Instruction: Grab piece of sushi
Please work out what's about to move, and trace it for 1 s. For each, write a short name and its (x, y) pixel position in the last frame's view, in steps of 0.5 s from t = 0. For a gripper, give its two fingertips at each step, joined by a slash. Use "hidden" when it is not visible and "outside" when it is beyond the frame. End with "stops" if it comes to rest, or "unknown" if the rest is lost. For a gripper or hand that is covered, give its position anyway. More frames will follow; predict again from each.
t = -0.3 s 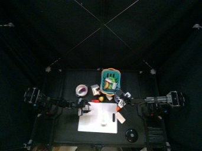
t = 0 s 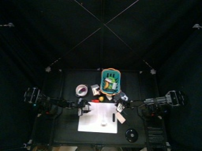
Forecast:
right gripper: (115, 105)/(117, 101) (106, 122)/(108, 117) (102, 125)/(103, 120)

